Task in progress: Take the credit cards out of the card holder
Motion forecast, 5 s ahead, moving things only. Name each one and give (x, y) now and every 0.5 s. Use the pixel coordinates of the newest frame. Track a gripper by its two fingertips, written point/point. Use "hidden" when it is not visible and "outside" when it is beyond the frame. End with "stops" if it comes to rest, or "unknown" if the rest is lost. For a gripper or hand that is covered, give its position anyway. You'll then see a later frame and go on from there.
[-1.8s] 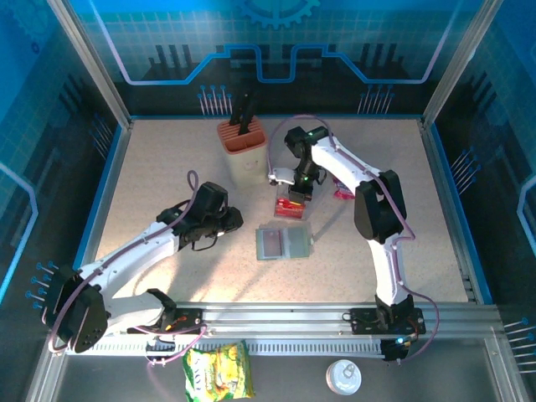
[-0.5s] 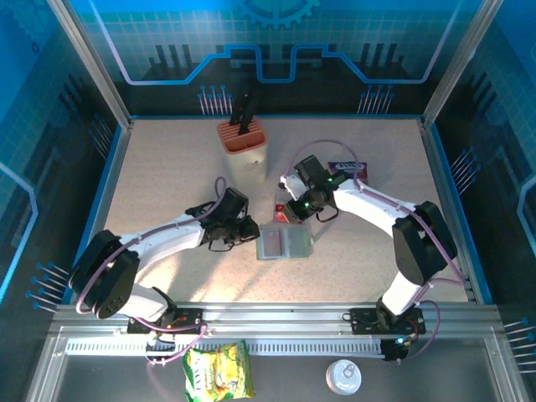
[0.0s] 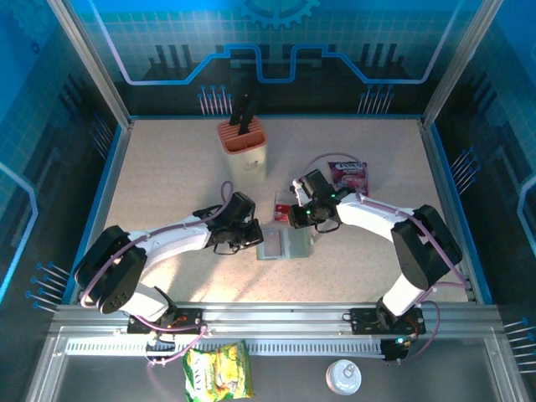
robot's left gripper: (259, 241)/(260, 240) (257, 244)/(258, 244) (258, 246)/(258, 246) (258, 247)/(258, 247) (257, 249)/(257, 249) (257, 249)/(257, 249) (256, 249)/(256, 249) (257, 248)/(257, 248) (258, 246)/(258, 246) (264, 240)/(270, 238) (267, 242)/(272, 239)
robot's right gripper: (292, 220)/(294, 220) (290, 216)/(292, 216) (283, 218)/(285, 217) (272, 232)/(278, 232) (270, 240)/(276, 240) (270, 244)/(276, 244) (272, 245)/(278, 246) (275, 245)/(281, 246) stops

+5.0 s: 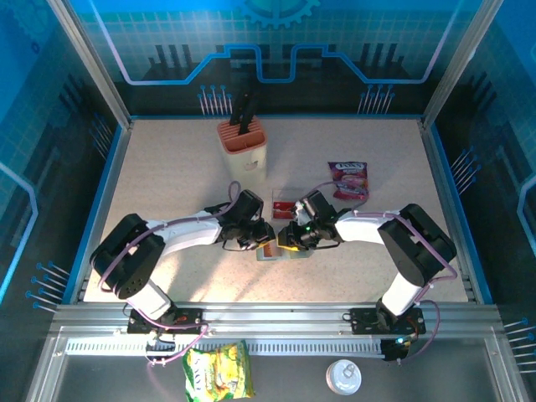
robot's left gripper: (267, 242)/(272, 239) (266, 245)/(272, 242) (270, 244)/(274, 242) (272, 243)/(275, 241) (281, 236)/(285, 233) (294, 239)/(296, 237) (292, 238)/(301, 234) (280, 233)/(286, 230) (264, 244)/(264, 244) stops
robot's right gripper: (279, 244)/(284, 246) (279, 244)/(285, 247) (280, 244)/(285, 246) (280, 244)/(285, 247) (289, 230)/(294, 232) (303, 223)/(308, 226) (304, 225)/(309, 228) (297, 232)/(302, 235) (282, 241)/(287, 243) (279, 240)/(283, 242) (278, 241)/(281, 242)

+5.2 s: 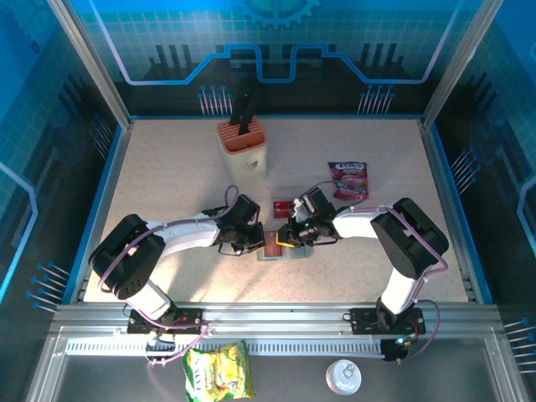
red credit card with yellow lettering: (273, 244) (275, 244) (279, 244) (279, 244) (279, 244) (279, 244) (279, 244) (280, 243) (283, 241) (288, 239) (291, 235)
robot's right gripper: (277, 242)/(279, 242) (276, 241)/(280, 243) (280, 242)/(285, 243) (280, 240)/(284, 241) (281, 237)/(286, 238) (284, 240)/(289, 241) (284, 243)/(290, 244) (283, 243)/(288, 245) (285, 241)/(287, 242) (293, 239)/(294, 239) (297, 236)/(297, 236)

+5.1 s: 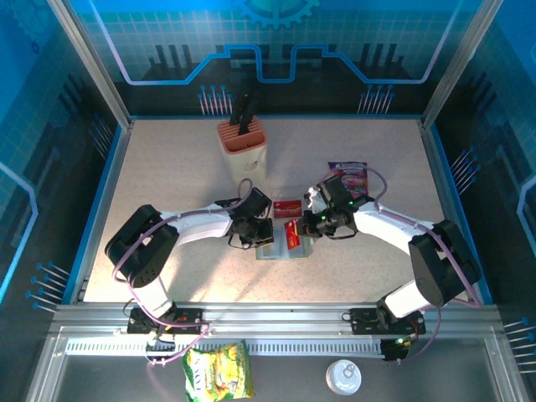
red credit card with yellow lettering: (292, 234) (296, 217) (296, 204) (289, 200) (289, 207) stops
robot's left gripper: (269, 242)/(269, 242) (269, 239)/(269, 239) (263, 241)/(263, 241) (258, 242)/(258, 242) (256, 243)/(256, 243) (256, 243)/(256, 243) (255, 244)/(255, 244) stops
robot's right gripper: (297, 233)/(297, 233) (303, 215)/(303, 215) (300, 201)/(300, 201) (292, 197)/(292, 197) (293, 206)/(293, 206) (289, 202)/(290, 198) (287, 201)/(289, 197) (285, 215)/(289, 213) (281, 224)/(284, 225) (274, 232)/(281, 234) (269, 240)/(276, 241)

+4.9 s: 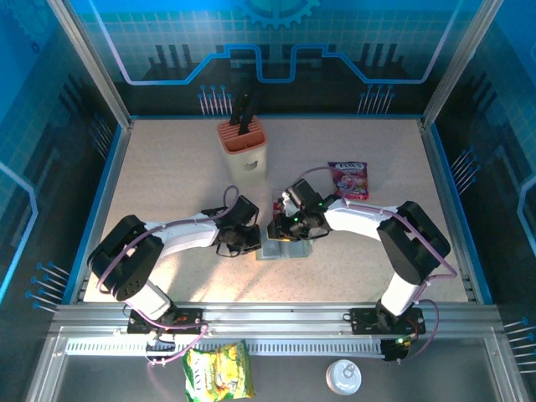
robot's left gripper: (256, 248)/(256, 248) (256, 248)/(256, 248) (256, 248)/(256, 248) (255, 248)/(255, 248) (257, 242)/(257, 242) (262, 238)/(265, 237) (263, 242)/(268, 240) (264, 244)/(272, 240) (267, 244)/(270, 242) (267, 243)/(271, 240) (270, 238)/(274, 236)
robot's right gripper: (269, 237)/(277, 238) (269, 243)/(276, 244) (273, 243)/(280, 244) (274, 244)/(281, 244) (276, 243)/(283, 243) (277, 244)/(283, 244) stops

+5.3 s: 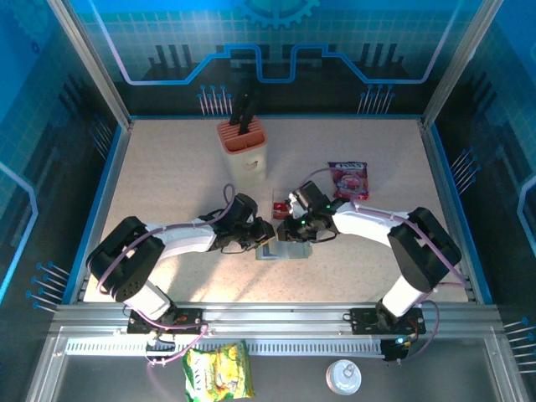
robot's left gripper: (270, 238)/(273, 235) (279, 236)/(282, 234) (292, 237)/(294, 235) (296, 235)/(304, 231) (281, 233)/(286, 230) (266, 239)/(266, 239) (263, 246)/(263, 246) (262, 245)/(262, 245) stops
robot's right gripper: (279, 238)/(283, 239) (289, 227)/(294, 228) (306, 225)/(311, 226) (310, 226)/(315, 227) (300, 232)/(305, 233) (284, 239)/(288, 239) (280, 241)/(284, 242) (275, 240)/(280, 241) stops

